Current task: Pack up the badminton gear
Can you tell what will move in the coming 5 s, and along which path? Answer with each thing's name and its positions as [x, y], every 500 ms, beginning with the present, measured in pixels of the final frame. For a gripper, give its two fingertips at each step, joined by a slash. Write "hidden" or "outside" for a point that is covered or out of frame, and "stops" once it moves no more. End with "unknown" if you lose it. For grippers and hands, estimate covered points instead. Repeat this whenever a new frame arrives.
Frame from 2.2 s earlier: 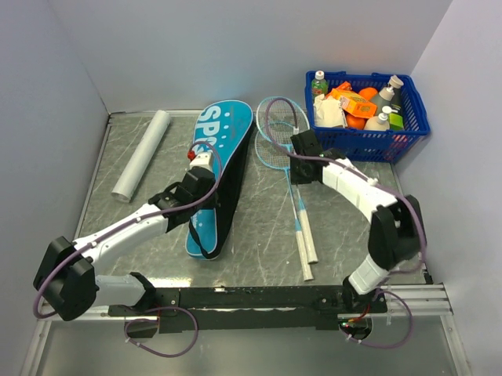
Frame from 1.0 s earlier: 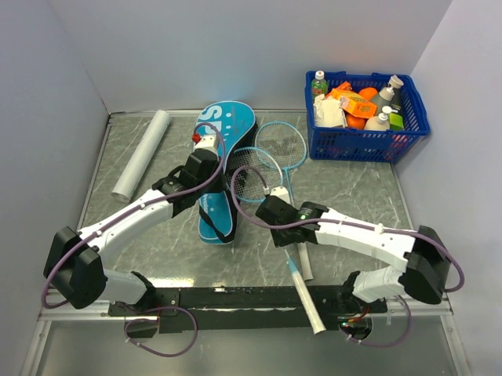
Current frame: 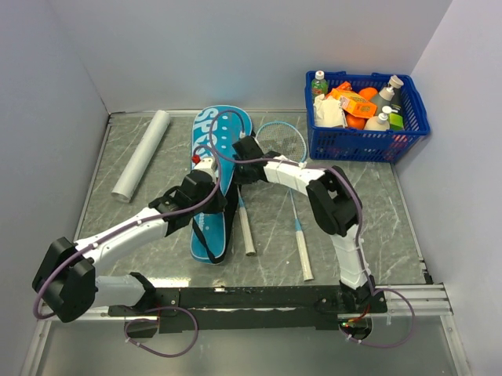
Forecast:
blue racket bag: [220, 177] [217, 178] [218, 178] [217, 180] [217, 180] [216, 181] [211, 183] [207, 185] [213, 188] stops
blue badminton racket: [236, 179] [232, 180] [232, 180] [231, 182] [230, 182] [227, 182] [220, 183] [214, 185] hidden hidden hidden
robot's left gripper: [226, 201]/[226, 201] [227, 205]/[228, 205] [229, 204]/[229, 204] [227, 212]/[227, 212] [227, 212]/[227, 212] [226, 214]/[227, 214] [226, 210]/[226, 210] [223, 218]/[223, 218] [228, 220]/[228, 220] stops
robot's right gripper: [236, 182]/[236, 182] [238, 188]/[250, 189] [255, 223]/[267, 223] [243, 241]/[254, 241] [241, 245]/[245, 244] [236, 241]/[241, 241] [225, 242]/[229, 243] [218, 247]/[224, 248] [228, 240]/[233, 240] [233, 243]/[235, 243] [228, 247]/[231, 247]

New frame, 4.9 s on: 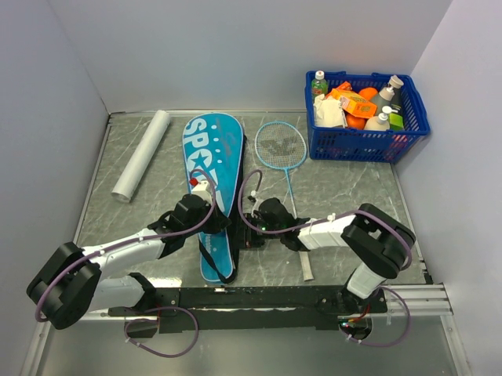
blue racket bag: [214, 189] [217, 189] [220, 189] [220, 187] [220, 187] [220, 187] [220, 187] [220, 184] [220, 181] stops
blue badminton racket: [291, 194] [291, 194] [291, 194] [291, 194] [291, 194] [291, 194] [291, 194] [289, 196] [286, 212] [283, 237] [267, 222]
robot's left gripper: [230, 221]/[230, 221] [230, 221]/[230, 221] [229, 223]/[229, 223] [226, 218]/[227, 218] [226, 217]/[226, 217] [225, 216]/[226, 216] [225, 216]/[225, 216] [225, 213]/[225, 213] [224, 201]/[224, 201] stops
robot's right gripper: [229, 246]/[232, 246] [223, 250]/[227, 251] [216, 256]/[219, 258] [223, 246]/[230, 245] [271, 203]/[282, 204] [288, 195]/[298, 196] [291, 200]/[291, 200] [291, 200]/[291, 200] [290, 222]/[290, 222] [284, 241]/[284, 241] [260, 229]/[260, 229]

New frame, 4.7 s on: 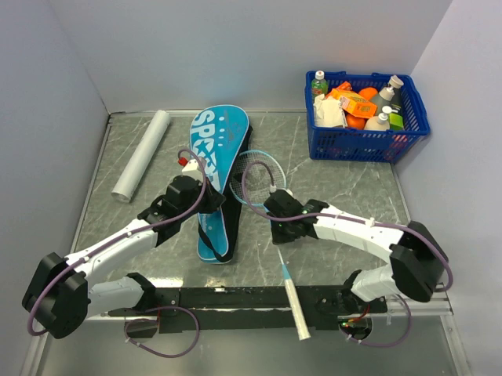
blue racket bag: [220, 178] [220, 180] [221, 181] [218, 182] [217, 183] [217, 183] [217, 183] [217, 183] [212, 185] stops
blue badminton racket: [276, 237] [259, 212] [244, 188] [236, 179] [235, 182] [236, 182] [236, 182] [234, 183] [223, 186] [218, 187] hidden
robot's left gripper: [224, 197]/[224, 197] [224, 202]/[224, 202] [225, 207]/[225, 207] [224, 208]/[224, 208] [225, 211]/[225, 211] [226, 210]/[226, 210] [226, 210]/[226, 210] [226, 210]/[226, 210] [226, 213]/[226, 213] [224, 215]/[224, 215] [225, 218]/[225, 218]
robot's right gripper: [275, 242]/[275, 242] [251, 223]/[251, 223] [243, 185]/[243, 185] [231, 179]/[234, 179] [245, 189]/[256, 189] [254, 223]/[262, 223] [249, 229]/[256, 230] [243, 235]/[247, 236] [227, 236]/[232, 237] [216, 240]/[223, 241] [224, 239]/[234, 240]

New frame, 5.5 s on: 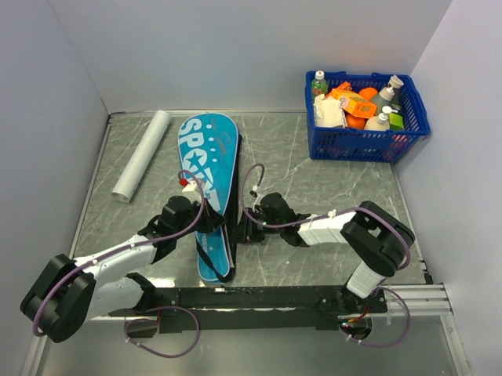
robot's left gripper: [225, 219]/[226, 219] [223, 219]/[228, 219] [197, 210]/[214, 206] [187, 224]/[187, 224] [187, 227]/[187, 227] [192, 223]/[192, 223] [191, 224]/[191, 224] [186, 219]/[186, 218] [209, 211]/[209, 211] [221, 218]/[221, 218] [220, 222]/[220, 222]
robot's right gripper: [229, 240]/[233, 240] [226, 244]/[229, 244] [225, 245]/[227, 245] [224, 245]/[226, 246] [223, 245]/[226, 246] [217, 249]/[219, 250] [214, 251]/[221, 252] [247, 208]/[259, 211] [249, 171]/[260, 177] [242, 157]/[254, 164] [233, 164]/[239, 167]

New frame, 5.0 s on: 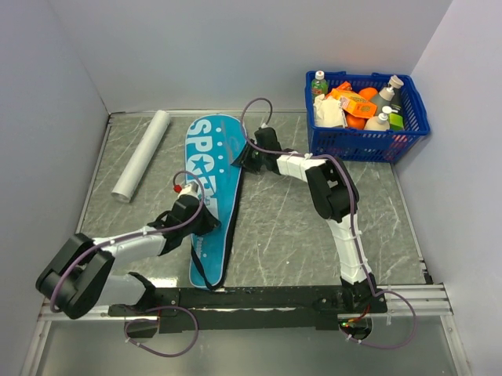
blue racket bag: [214, 192] [222, 196] [231, 197] [235, 194] [239, 192] [232, 181] [227, 177] stops
robot's left gripper: [219, 222]/[219, 222] [217, 227]/[217, 227] [218, 222]/[219, 222] [235, 253]/[236, 253] [225, 243]/[226, 243] [192, 226]/[193, 225] [209, 194]/[209, 193] [217, 187]/[217, 187] [216, 190]/[217, 190] [217, 193]/[217, 193] [217, 201]/[217, 201]
robot's right gripper: [234, 165]/[238, 167] [246, 173]/[246, 173] [272, 189]/[272, 189] [275, 185]/[278, 190] [277, 183]/[286, 195] [292, 183]/[304, 193] [292, 175]/[302, 181] [289, 172]/[293, 173] [287, 171]/[291, 174] [273, 175]/[282, 182] [274, 176]/[274, 176]

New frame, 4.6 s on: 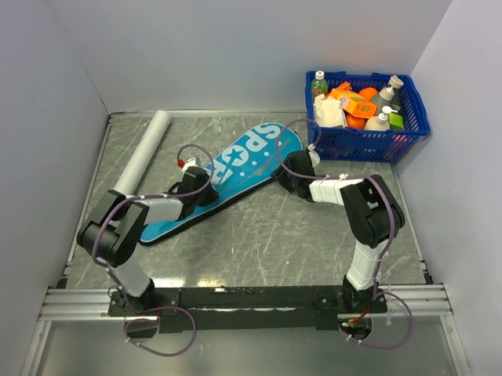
blue racket bag: [227, 178] [227, 179] [234, 195] [247, 205] [249, 204] [249, 204] [249, 204] [249, 204] [249, 204] [246, 203] [242, 202]
robot's left gripper: [218, 195]/[218, 195] [216, 203]/[216, 203] [211, 202]/[211, 202] [224, 217]/[224, 217] [231, 215]/[231, 215] stops
robot's right gripper: [272, 174]/[280, 181] [274, 176]/[274, 176] [282, 198]/[282, 198] [297, 214]/[300, 218] [314, 211]/[318, 214] [316, 218]/[316, 219] [312, 217]/[314, 219] [309, 214]/[313, 217] [312, 215]/[314, 217] [313, 215]/[313, 215] [290, 216]/[290, 216]

